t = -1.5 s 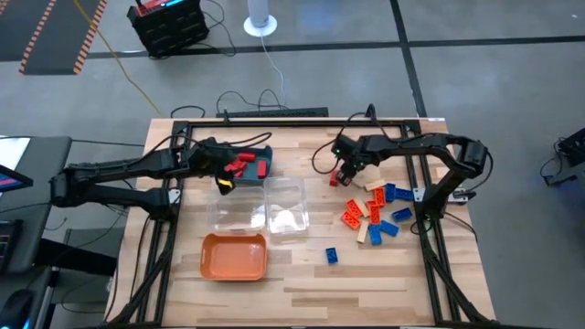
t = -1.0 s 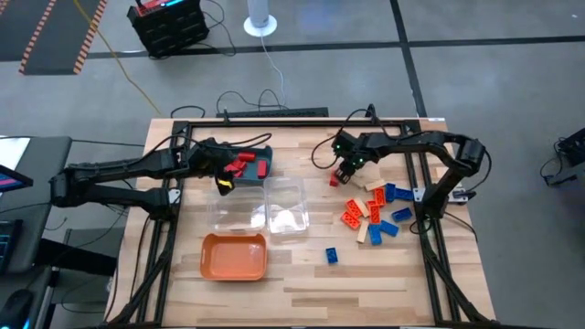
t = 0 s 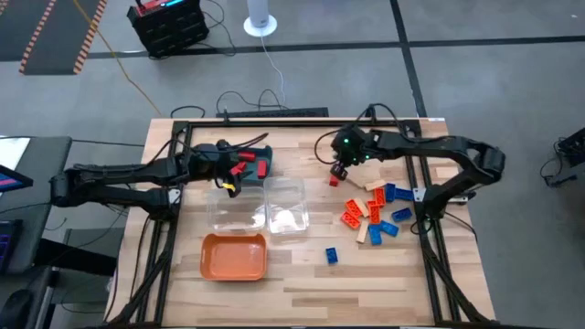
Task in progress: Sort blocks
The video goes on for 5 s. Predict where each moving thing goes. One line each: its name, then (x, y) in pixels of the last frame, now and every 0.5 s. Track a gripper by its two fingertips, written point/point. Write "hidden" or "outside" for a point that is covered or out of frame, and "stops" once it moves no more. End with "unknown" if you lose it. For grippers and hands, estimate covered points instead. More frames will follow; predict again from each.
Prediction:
wooden block: hidden hidden (285, 170) (282, 169) (269, 177) (243, 200) (235, 213) stops
wooden block: (357, 181) hidden hidden hidden hidden (357, 181) (357, 181) hidden hidden (338, 183) (310, 194)
robot's left gripper: (249, 160)/(253, 171) (270, 163)/(272, 175) (286, 169)/(287, 182) (288, 164)/(290, 176) (283, 175)/(284, 181) (234, 202)/(235, 207) (230, 201)/(232, 212) (233, 194)/(235, 206) (239, 189)/(240, 201) (266, 175)/(267, 189) (285, 186)/(283, 200)
robot's right gripper: (332, 159)/(332, 158) (293, 163)/(293, 162) (278, 171)/(278, 170) (277, 172)/(277, 172) (289, 186)/(290, 173) (324, 174)/(329, 160) (347, 182)/(353, 170) (356, 188)/(362, 178) (357, 185)/(359, 180) (338, 178)/(339, 176) (316, 205)/(316, 203)

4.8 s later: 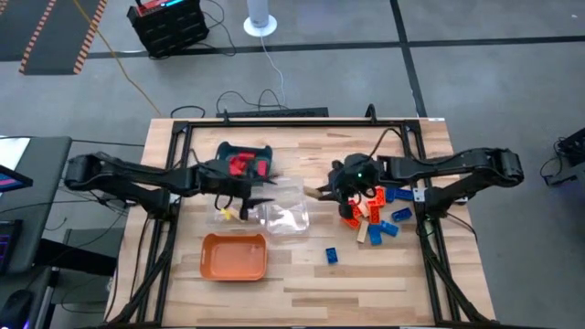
wooden block: (313, 193) (307, 195) (302, 197) (296, 199) hidden hidden (252, 203) stops
robot's left gripper: (277, 185)/(275, 199) (297, 194)/(292, 207) (298, 198)/(294, 208) (296, 203)/(294, 206) (254, 202)/(253, 205) (236, 199)/(236, 209) (243, 180)/(244, 195) (246, 179)/(246, 194) (248, 179)/(249, 195) (246, 185)/(247, 200) (249, 188)/(249, 203)
robot's right gripper: (317, 198)/(317, 196) (313, 210)/(312, 208) (307, 209)/(307, 207) (307, 211)/(306, 206) (335, 194)/(337, 184) (350, 192)/(354, 184) (372, 212)/(379, 204) (369, 215)/(382, 209) (367, 212)/(381, 207) (366, 212)/(379, 209) (368, 212)/(371, 211)

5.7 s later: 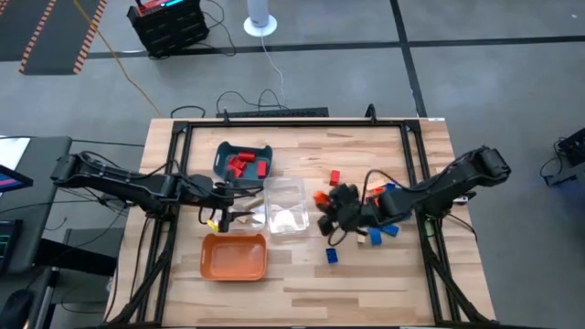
orange toy brick: (323, 199) (298, 204) (290, 211) stops
orange toy brick: hidden hidden hidden hidden hidden hidden hidden (288, 199) (288, 208) (291, 217) (291, 217)
robot's right gripper: (315, 203)/(317, 201) (285, 209)/(287, 206) (304, 215)/(310, 205) (337, 229)/(346, 221) (347, 228)/(357, 220) (346, 227)/(355, 220) (332, 225)/(334, 222) (299, 202)/(302, 199) (288, 215)/(291, 208) (333, 219)/(342, 208) (368, 246)/(380, 241)

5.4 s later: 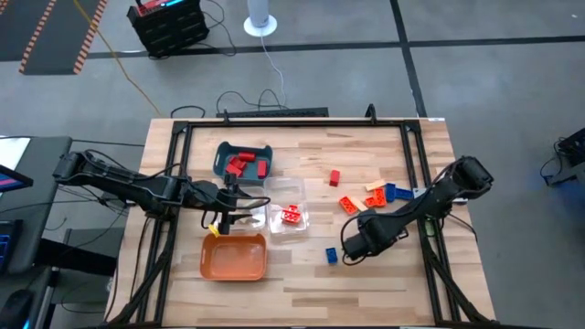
long blue toy brick: hidden hidden hidden (293, 220) (279, 224) (272, 224) (260, 230) (245, 237) (230, 245) (228, 249) (236, 253)
robot's left gripper: (254, 199)/(252, 215) (254, 199)/(252, 215) (256, 199)/(253, 214) (257, 219)/(249, 233) (258, 223)/(251, 236) (267, 222)/(260, 236) (276, 220)/(270, 231) (273, 226)/(271, 230) (230, 243)/(226, 248) (227, 247)/(223, 253) (236, 230)/(229, 246)
robot's right gripper: (370, 241)/(382, 237) (370, 238)/(381, 234) (374, 234)/(377, 233) (307, 228)/(309, 226) (278, 234)/(279, 232) (273, 232)/(274, 230) (274, 234)/(274, 232) (275, 234)/(277, 226) (301, 226)/(304, 215) (313, 232)/(319, 223) (325, 253)/(335, 245)

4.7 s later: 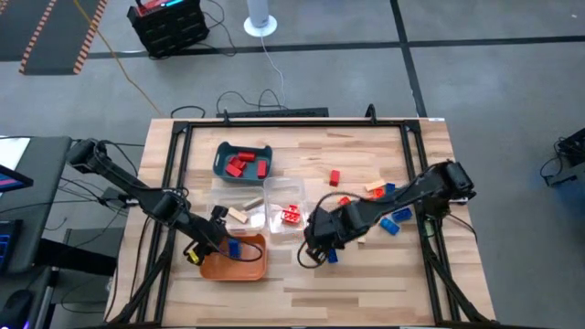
small blue toy brick: (332, 256) hidden hidden hidden (271, 252) (257, 248) (246, 261) stops
robot's left gripper: (231, 239)/(225, 251) (235, 229)/(229, 245) (234, 229)/(228, 245) (232, 230)/(226, 245) (238, 235)/(231, 250) (238, 221)/(232, 237) (236, 216)/(231, 232) (237, 213)/(233, 229) stops
robot's right gripper: (319, 245)/(326, 236) (327, 257)/(338, 250) (322, 256)/(333, 249) (324, 253)/(328, 249) (277, 259)/(278, 256) (251, 253)/(252, 248) (268, 247)/(271, 231) (325, 211)/(333, 201) (341, 201)/(350, 193) (340, 206)/(349, 198) (339, 208)/(347, 201)

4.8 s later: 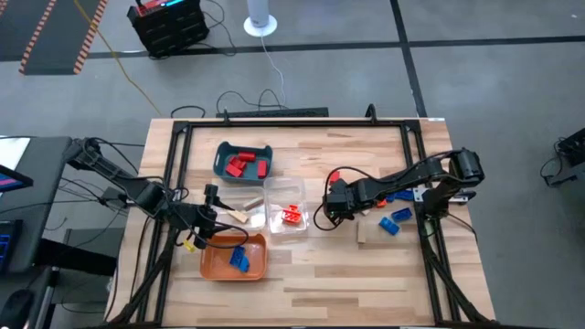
orange toy brick: hidden hidden (308, 200) (287, 204) (281, 207) (283, 209) hidden hidden hidden hidden hidden
robot's right gripper: (340, 207)/(348, 199) (338, 209)/(342, 205) (314, 203)/(317, 200) (282, 208)/(284, 205) (279, 212)/(281, 208) (283, 215)/(284, 211) (285, 217)/(287, 214) (285, 218)/(289, 210) (283, 219)/(287, 209) stops

